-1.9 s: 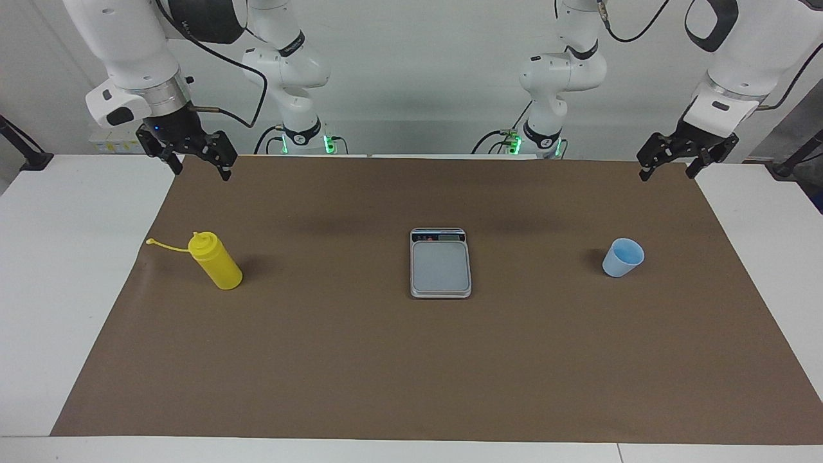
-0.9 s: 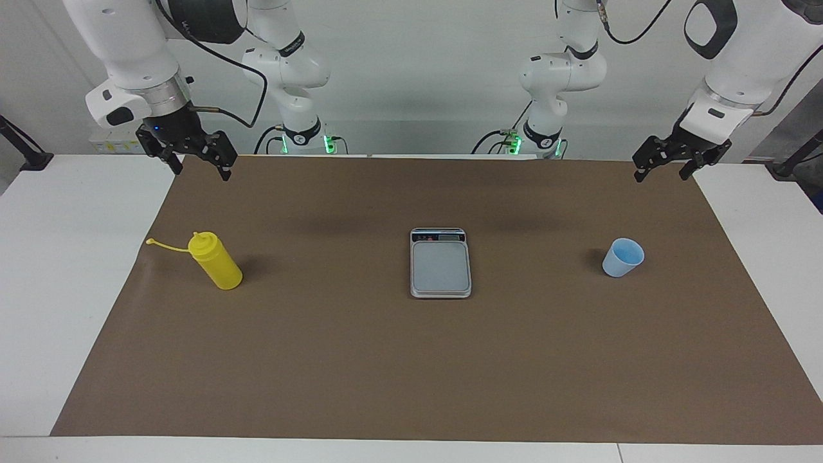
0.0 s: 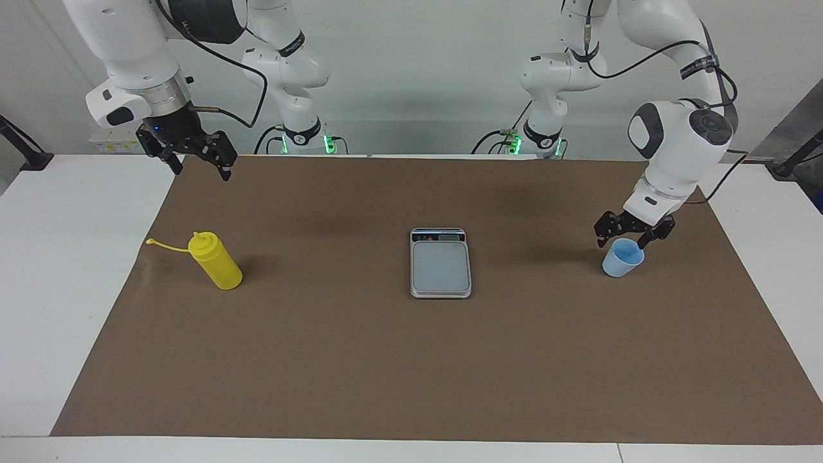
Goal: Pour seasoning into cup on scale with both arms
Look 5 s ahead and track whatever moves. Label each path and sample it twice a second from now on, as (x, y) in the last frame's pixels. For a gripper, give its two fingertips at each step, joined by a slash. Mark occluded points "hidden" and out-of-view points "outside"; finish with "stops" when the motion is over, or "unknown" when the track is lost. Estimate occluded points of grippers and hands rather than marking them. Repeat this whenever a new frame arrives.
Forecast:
light blue cup: (622, 257) (622, 257) (622, 257) (622, 257) (622, 257) (622, 257) (620, 258) (618, 261) (606, 261) (578, 255) (497, 236)
robot's left gripper: (604, 245)/(640, 246) (595, 246)/(631, 248) (588, 248)/(623, 249) (586, 250)/(620, 252) (588, 250)/(622, 252) (595, 252)/(615, 254) (606, 254)/(608, 254) (607, 255)/(608, 255) (580, 255)/(581, 255) (525, 245)/(526, 244) (477, 233)/(478, 233)

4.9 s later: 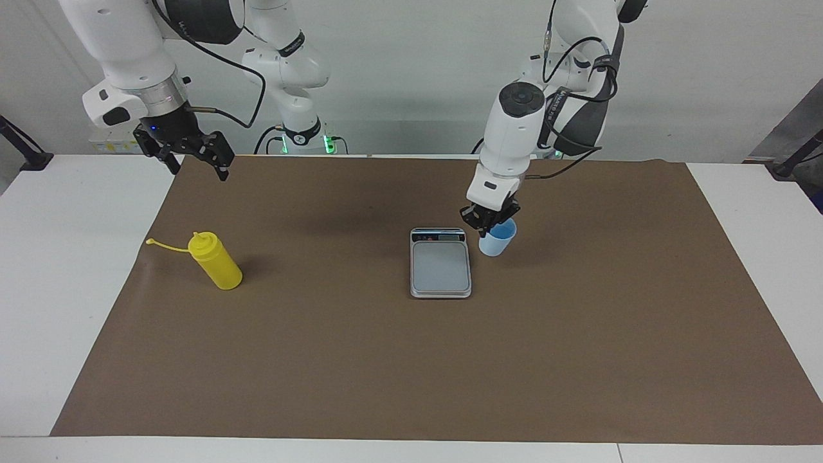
light blue cup: (498, 237) (487, 233) (458, 239) (451, 246) (447, 253) stops
robot's left gripper: (480, 234)/(481, 234) (458, 233)/(459, 232) (434, 240)/(435, 240) (432, 248)/(433, 248) (434, 252)/(435, 252) (431, 254)/(438, 253) (426, 254)/(449, 249) (440, 234)/(465, 227) (483, 208)/(510, 202) (595, 180)/(624, 177) (655, 183)/(685, 183)
robot's right gripper: (177, 171)/(222, 177) (172, 170)/(217, 177) (181, 171)/(227, 177) (186, 171)/(232, 177) (191, 172)/(236, 177) (200, 172)/(244, 176) (199, 173)/(243, 177) (197, 172)/(241, 177) (193, 173)/(236, 178) (166, 190)/(208, 190) (162, 205)/(202, 195)

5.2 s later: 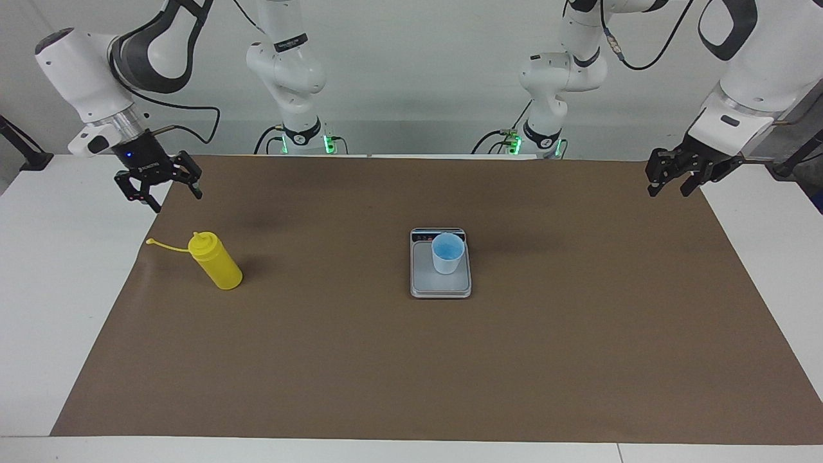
yellow squeeze bottle: (215, 260) (215, 260) (215, 260) (215, 260) (216, 261) (218, 262) (219, 262) (222, 264) (237, 269) (282, 267) (334, 262)
robot's left gripper: (653, 196)/(683, 196) (639, 216)/(668, 216) (636, 223)/(664, 223) (626, 220)/(664, 220) (648, 190)/(694, 190) (642, 193)/(688, 194) stops
robot's right gripper: (160, 211)/(198, 198) (161, 232)/(195, 213) (170, 250)/(203, 228) (188, 267)/(219, 243) (203, 275)/(232, 250) (214, 283)/(242, 257) (220, 281)/(239, 264) (223, 284)/(237, 271) (247, 285)/(263, 271) (285, 286)/(298, 273) (330, 281)/(340, 269)

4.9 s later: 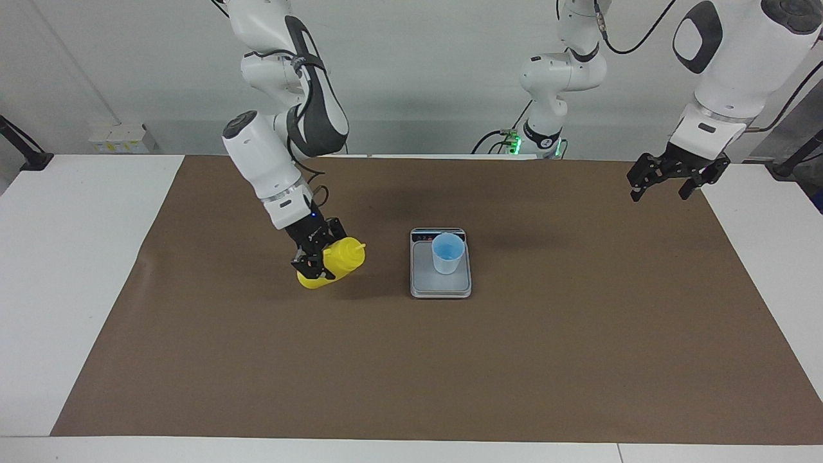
yellow squeeze bottle: (332, 262) (350, 258) (365, 254) (370, 252) (381, 251) (385, 250) (396, 251) (399, 251) (402, 250) (400, 250) (396, 243)
robot's right gripper: (327, 282)/(337, 269) (347, 276)/(354, 264) (365, 271)/(370, 260) (377, 268)/(380, 258) (377, 268)/(378, 259) (382, 266)/(382, 259) (394, 266)/(391, 261) (397, 265)/(394, 262) (400, 264)/(397, 261) (397, 263)/(394, 261) (393, 258)/(394, 255)

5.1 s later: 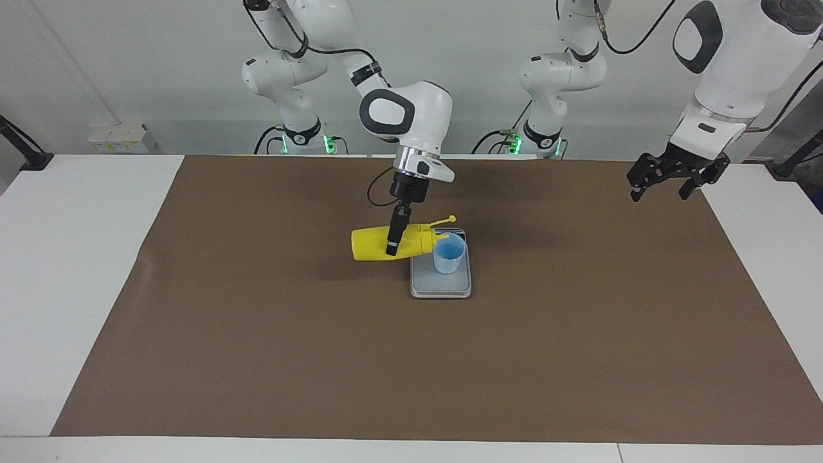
yellow squeeze bottle: (395, 242) (391, 230) (386, 227) (355, 233) (302, 244) (275, 248) (265, 254) (258, 258) (253, 258) stops
robot's right gripper: (392, 258)/(393, 254) (385, 249)/(389, 243) (384, 242)/(390, 234) (351, 253)/(360, 242) (309, 263)/(320, 250) (277, 266)/(286, 253) (269, 270)/(278, 257) (262, 274)/(273, 259) (244, 277)/(266, 249) (223, 270)/(244, 243) (193, 256)/(216, 230)

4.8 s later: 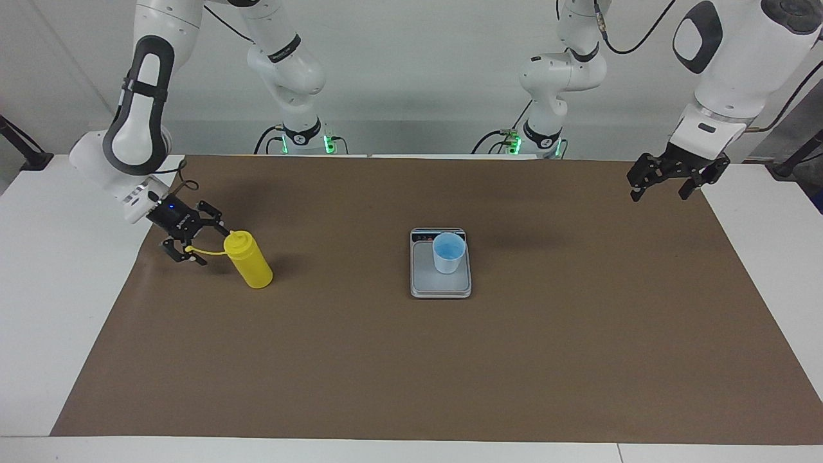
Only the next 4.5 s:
robot's right gripper: (205, 263)/(226, 236) (177, 244)/(204, 218) (174, 215)/(209, 192) (180, 196)/(222, 180) (198, 182)/(243, 180) (199, 172)/(246, 175) (204, 170)/(252, 172) (220, 172)/(266, 175) (223, 172)/(269, 175) (228, 175)/(274, 177)

